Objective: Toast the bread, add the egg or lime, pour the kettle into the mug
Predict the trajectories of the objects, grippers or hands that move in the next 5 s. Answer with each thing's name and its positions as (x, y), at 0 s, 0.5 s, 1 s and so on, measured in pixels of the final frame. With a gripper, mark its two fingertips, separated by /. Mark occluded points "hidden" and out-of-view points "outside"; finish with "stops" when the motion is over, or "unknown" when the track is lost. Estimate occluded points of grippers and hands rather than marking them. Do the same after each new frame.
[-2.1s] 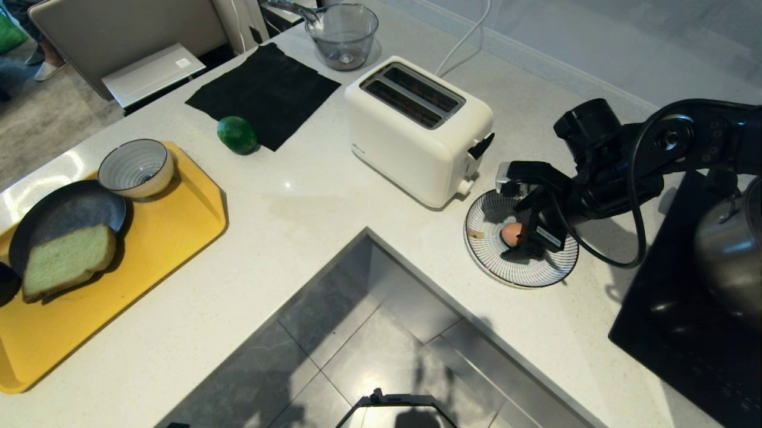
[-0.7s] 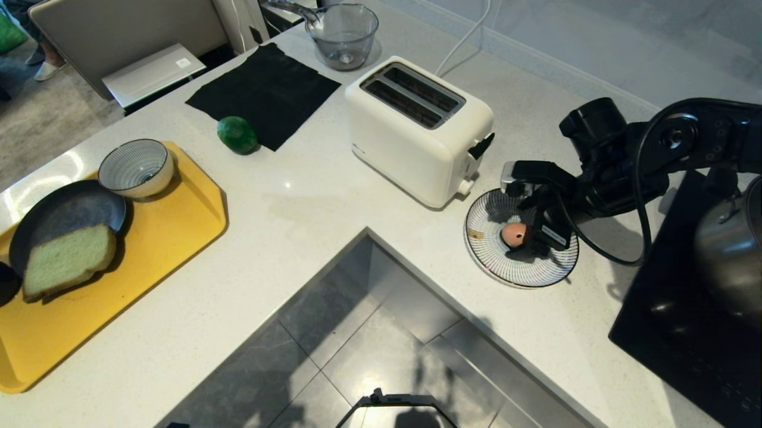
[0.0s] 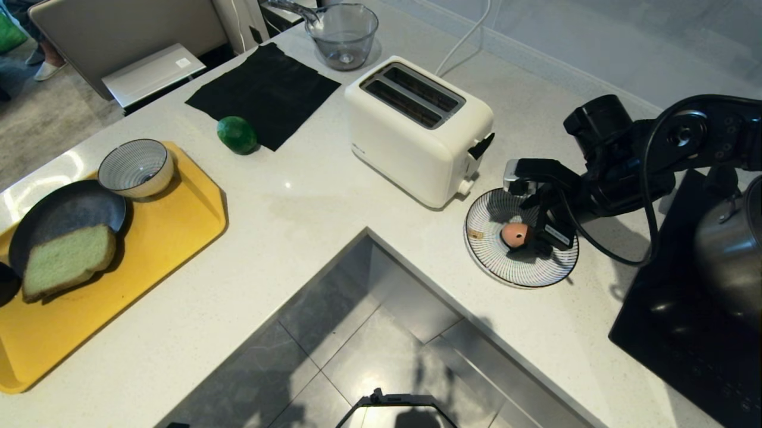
brown egg: (516, 234) (516, 234) (516, 234) (516, 229) (517, 226) (523, 220) (542, 197) (573, 156) (628, 94) (698, 29) hidden
robot's right gripper: (511, 253)/(524, 206) (510, 254)/(522, 207) (506, 254)/(519, 207) (508, 243)/(515, 217) (509, 240)/(514, 220) (511, 233)/(518, 213) (525, 216)/(534, 195) (547, 178)/(560, 157) (593, 103)/(616, 85) (643, 7)/(674, 1) outside

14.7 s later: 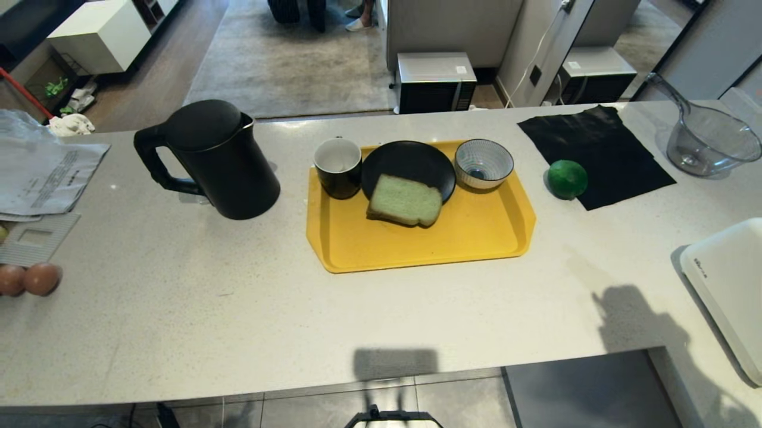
brown egg: hidden hidden hidden hidden hidden hidden hidden hidden hidden (748, 132) (664, 102)
robot's right gripper: outside outside outside outside outside outside outside outside outside (729, 140)/(756, 136) (603, 79)/(635, 75)

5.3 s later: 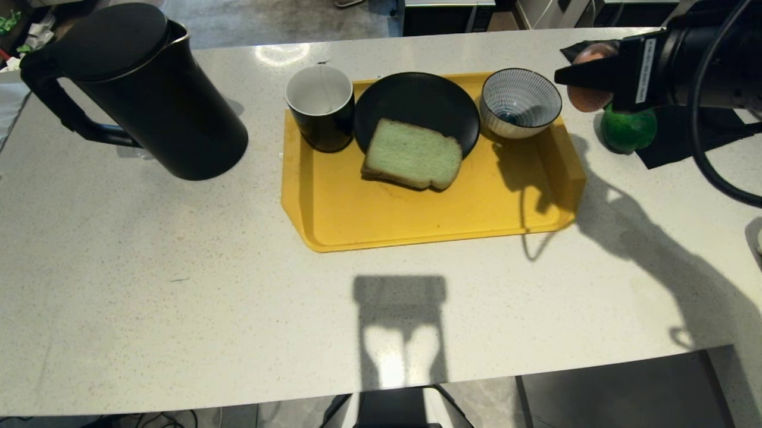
brown egg: (594, 77) (556, 79) (538, 89) (535, 84) (530, 81) (531, 77) (527, 82) (522, 88) (519, 91) (523, 90) (533, 91)
robot's right gripper: (557, 71)/(589, 65) (525, 72)/(555, 63) (509, 84)/(537, 75) (507, 79)/(535, 69) (503, 78)/(531, 68) (504, 71)/(532, 61) (500, 78)/(528, 69) (497, 85)/(524, 74) (493, 92)/(519, 80) (504, 87)/(530, 75) (512, 88)/(538, 76)

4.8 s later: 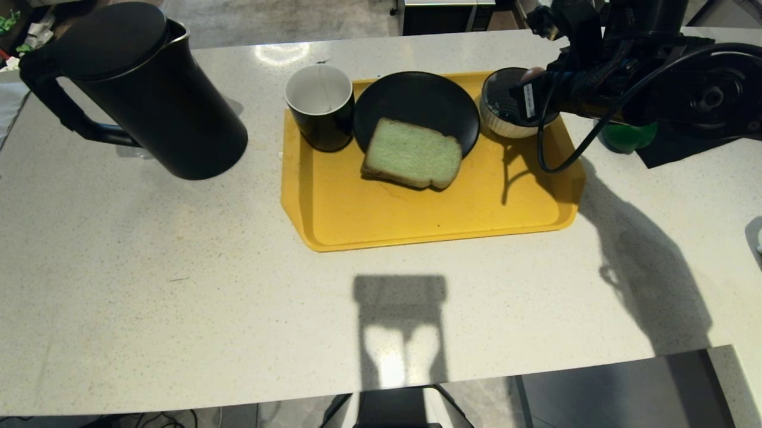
brown egg: (533, 89) (532, 93) (532, 93) (532, 94) (529, 98) (525, 100) (520, 102) stops
robot's right gripper: (512, 86)/(538, 75) (510, 90)/(536, 78) (510, 90)/(536, 79) (510, 92)/(536, 80) (508, 96)/(533, 84) (506, 99)/(531, 87) (498, 100)/(538, 82) (497, 90)/(551, 67) (515, 53)/(582, 28) outside outside

